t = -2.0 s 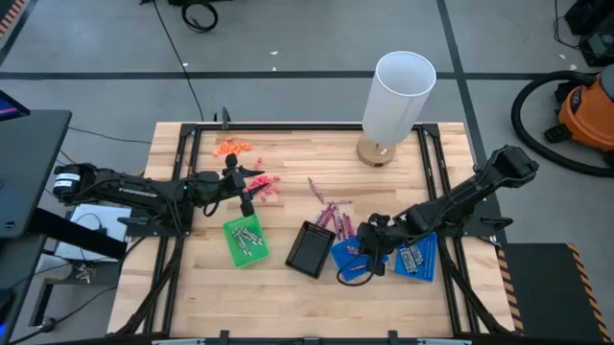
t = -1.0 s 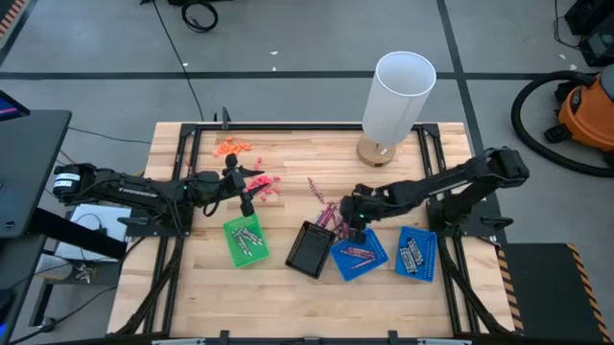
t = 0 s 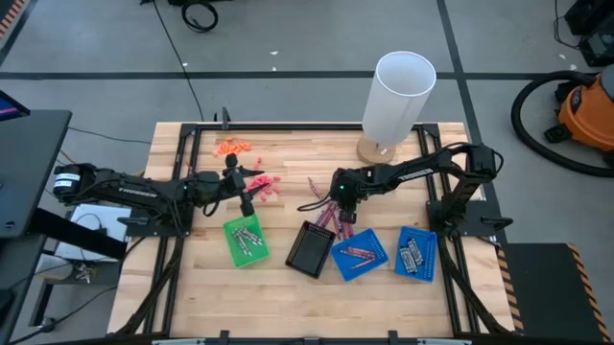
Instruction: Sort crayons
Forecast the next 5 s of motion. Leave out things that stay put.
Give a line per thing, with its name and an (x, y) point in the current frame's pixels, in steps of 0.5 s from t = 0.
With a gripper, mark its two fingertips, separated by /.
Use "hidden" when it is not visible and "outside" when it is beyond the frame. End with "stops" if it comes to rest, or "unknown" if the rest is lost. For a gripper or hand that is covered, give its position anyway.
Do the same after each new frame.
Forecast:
pink crayon: hidden (341, 202) hidden hidden (357, 248) stops
robot's right gripper: (339, 205)/(340, 199) (342, 200)/(342, 199) (343, 198)/(343, 198) (346, 234)/(346, 233) (362, 249)/(362, 248) (361, 256)/(362, 252) (352, 237)/(353, 232) (336, 210)/(337, 207) (320, 204)/(321, 200) (318, 198)/(319, 194) (317, 198)/(319, 194)

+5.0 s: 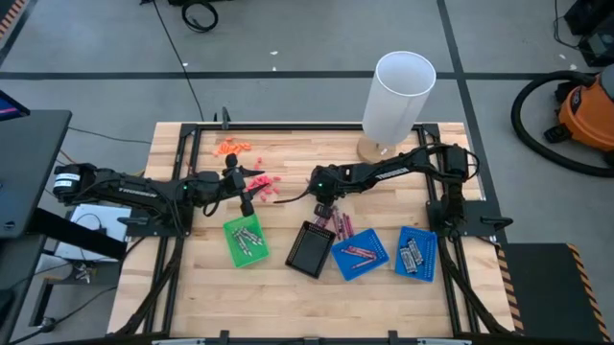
robot's right gripper: (317, 198)/(319, 194) (319, 197)/(319, 196) (314, 197)/(314, 196) (315, 199)/(315, 198) (333, 227)/(333, 226) (358, 253)/(358, 252) (361, 257)/(362, 253) (349, 227)/(350, 223) (328, 197)/(329, 193) (314, 186)/(315, 182) (318, 185)/(319, 181)

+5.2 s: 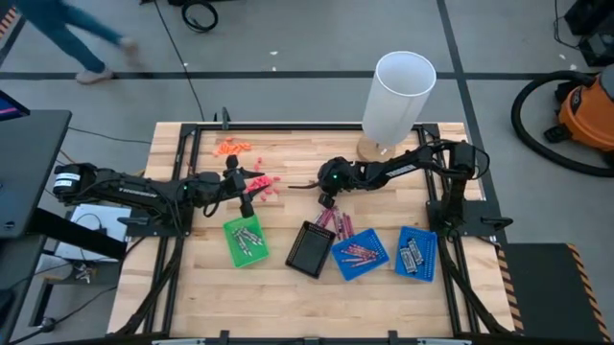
pink crayon: (318, 186) (322, 185) (331, 196) (344, 219) (354, 246) (356, 249) (358, 251) stops
robot's left gripper: (265, 174)/(269, 185) (265, 175)/(269, 185) (271, 190)/(271, 201) stops
robot's right gripper: (320, 186)/(322, 183) (322, 188)/(322, 187) (324, 200)/(324, 199) (335, 228)/(335, 227) (360, 257)/(360, 255) (362, 251)/(363, 250) (359, 251)/(360, 245) (348, 225)/(349, 220) (338, 209)/(339, 204) (339, 212)/(341, 207) (348, 220)/(351, 215)

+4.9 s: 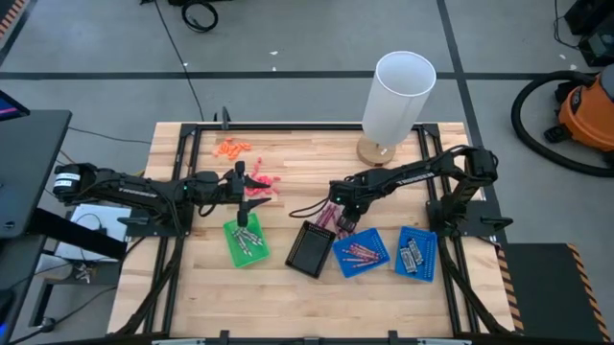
magenta crayon: hidden (359, 223) (357, 219) (348, 223) (331, 242) (321, 256) stops
robot's right gripper: (348, 218)/(351, 213) (349, 222)/(351, 218) (350, 215)/(350, 215) (337, 210)/(338, 209) (310, 239)/(309, 238) (308, 248)/(307, 246) (311, 243)/(309, 237) (330, 214)/(330, 208) (325, 213)/(325, 207) (336, 209)/(337, 204) (347, 221)/(349, 216)

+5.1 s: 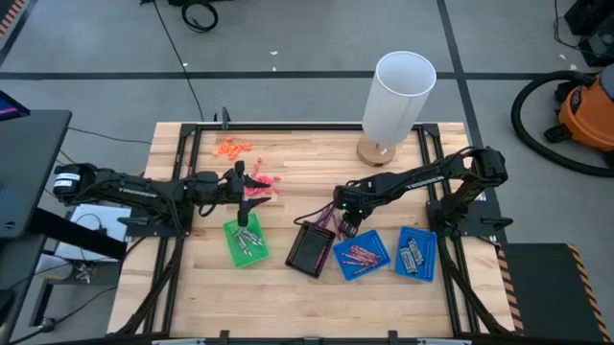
gray crayon: (338, 218) (338, 218) (338, 218) (338, 218) (337, 218) (321, 216) (304, 210) (297, 206) (294, 203) stops
robot's right gripper: (347, 222)/(349, 218) (349, 224)/(351, 220) (349, 225)/(351, 221) (349, 226)/(352, 221) (348, 223)/(350, 219) (342, 227)/(345, 223) (346, 221)/(348, 218) (346, 220)/(346, 219) (342, 215)/(342, 214) (335, 212)/(335, 211) (312, 243)/(311, 242)

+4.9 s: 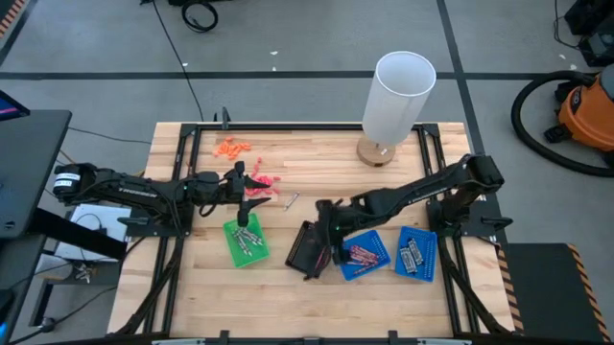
robot's left gripper: (270, 187)/(271, 198) (270, 187)/(271, 199) (276, 197)/(278, 207) (291, 198)/(294, 208) (289, 193)/(292, 202) (289, 197)/(290, 199) (290, 198)/(290, 198) (289, 195)/(289, 196) (278, 210)/(278, 210) (254, 239)/(254, 239) (251, 238)/(250, 238)
robot's right gripper: (315, 239)/(315, 238) (307, 247)/(306, 246) (310, 236)/(307, 231) (330, 217)/(329, 212) (332, 222)/(331, 217) (328, 220)/(328, 214) stops

